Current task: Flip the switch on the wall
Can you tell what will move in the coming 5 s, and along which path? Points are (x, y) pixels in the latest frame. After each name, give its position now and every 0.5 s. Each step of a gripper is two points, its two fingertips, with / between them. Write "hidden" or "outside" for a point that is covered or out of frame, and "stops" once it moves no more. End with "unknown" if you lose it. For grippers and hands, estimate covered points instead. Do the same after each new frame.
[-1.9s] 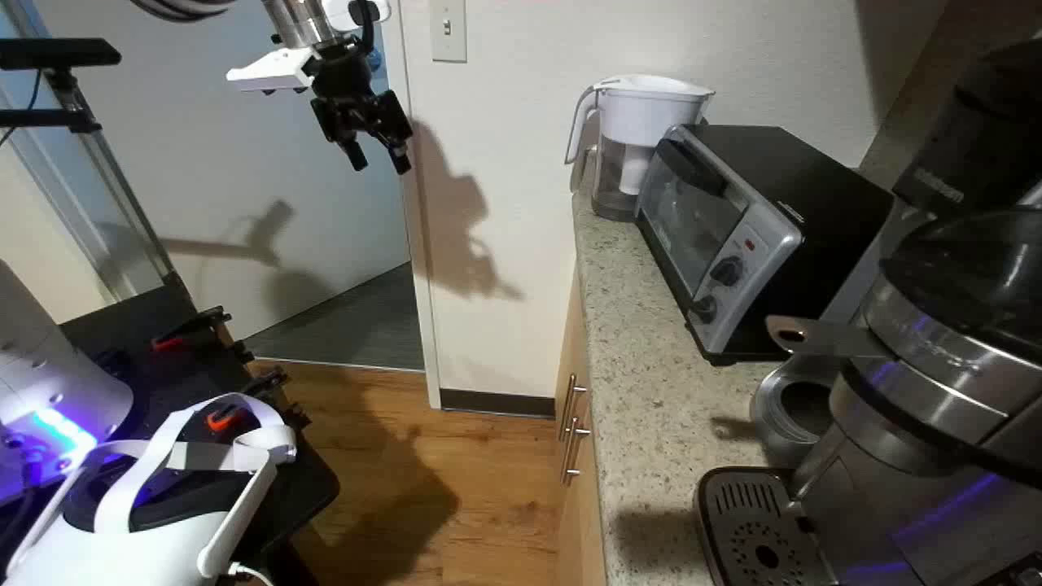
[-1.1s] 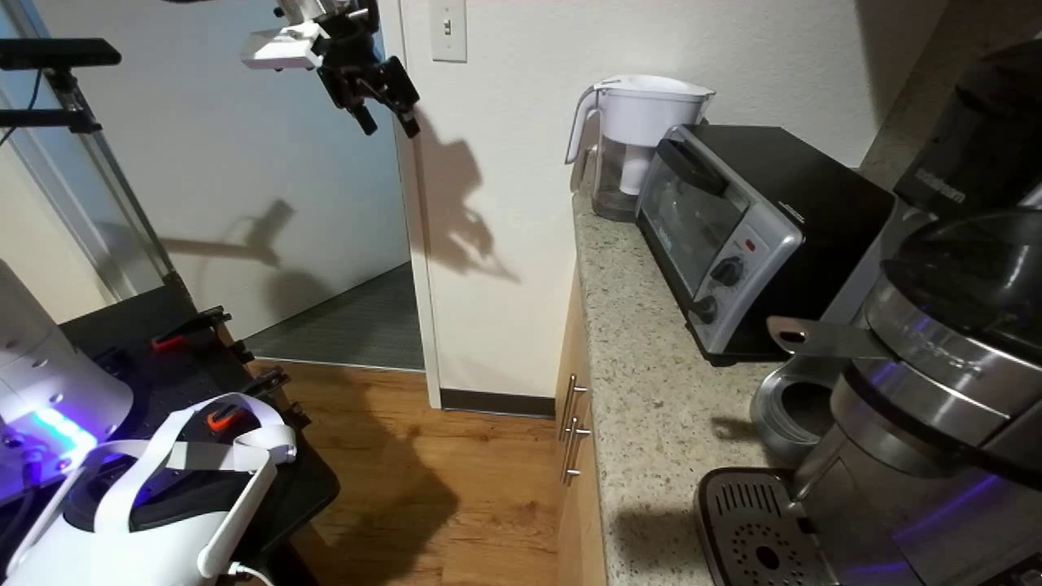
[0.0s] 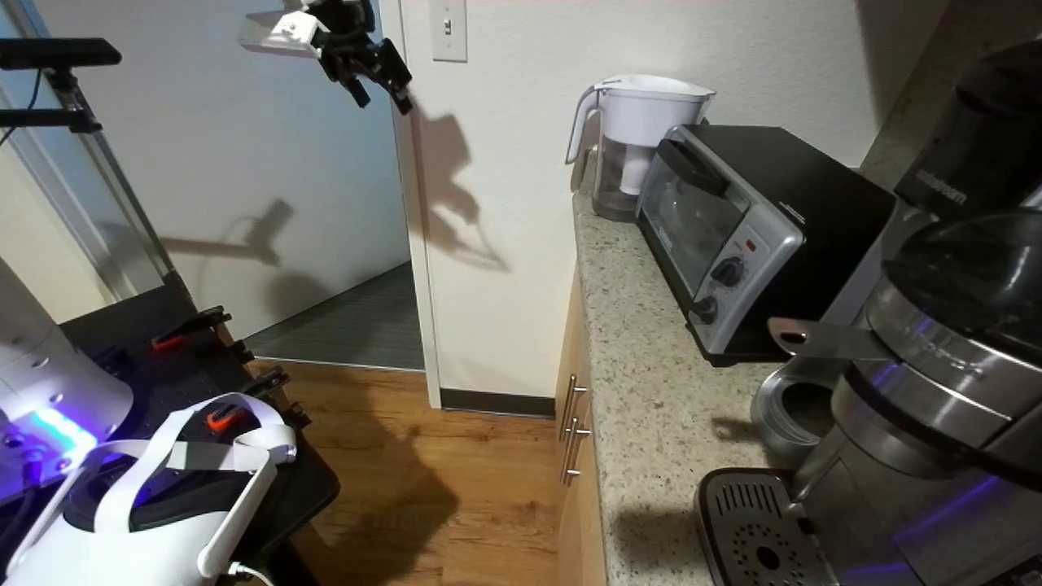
gripper: (407, 110)/(367, 105) (412, 61)/(370, 55) (419, 14)/(372, 12) (427, 22)/(380, 19) (442, 12)/(394, 8) outside outside outside outside outside (444, 5)/(444, 5)

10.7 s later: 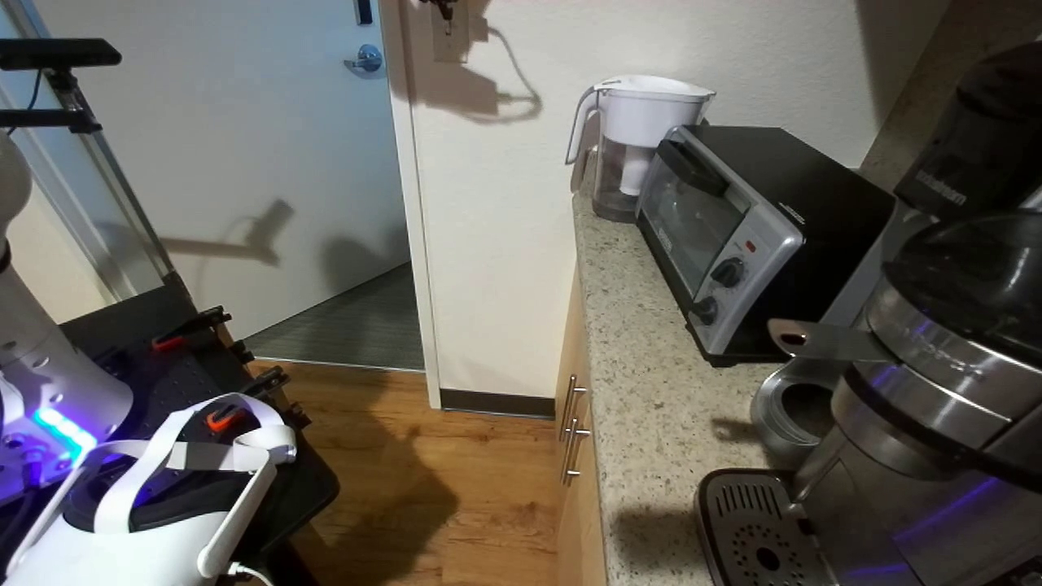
gripper: (449, 15)/(449, 15) (447, 10)/(446, 11) (443, 6)/(442, 6) (444, 7)/(443, 7) (446, 15)/(446, 15) (447, 21)/(446, 21) (447, 21)/(447, 21) (447, 22)/(447, 22) (453, 59)/(453, 59) (463, 84)/(462, 84) (462, 77)/(461, 77)

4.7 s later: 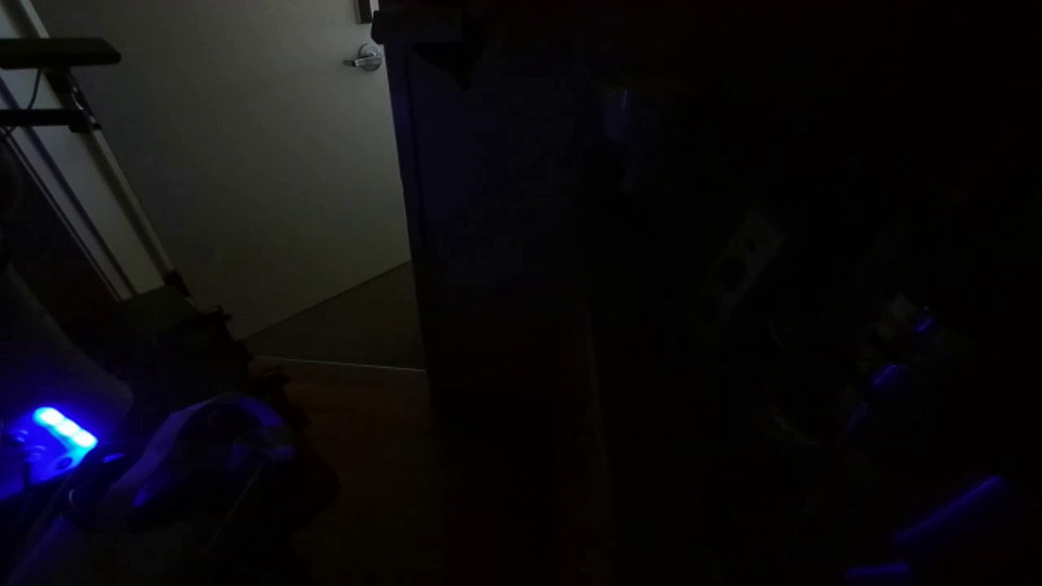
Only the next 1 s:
gripper: (466, 86)/(466, 86) (441, 62)/(441, 62) (363, 16)/(342, 18)

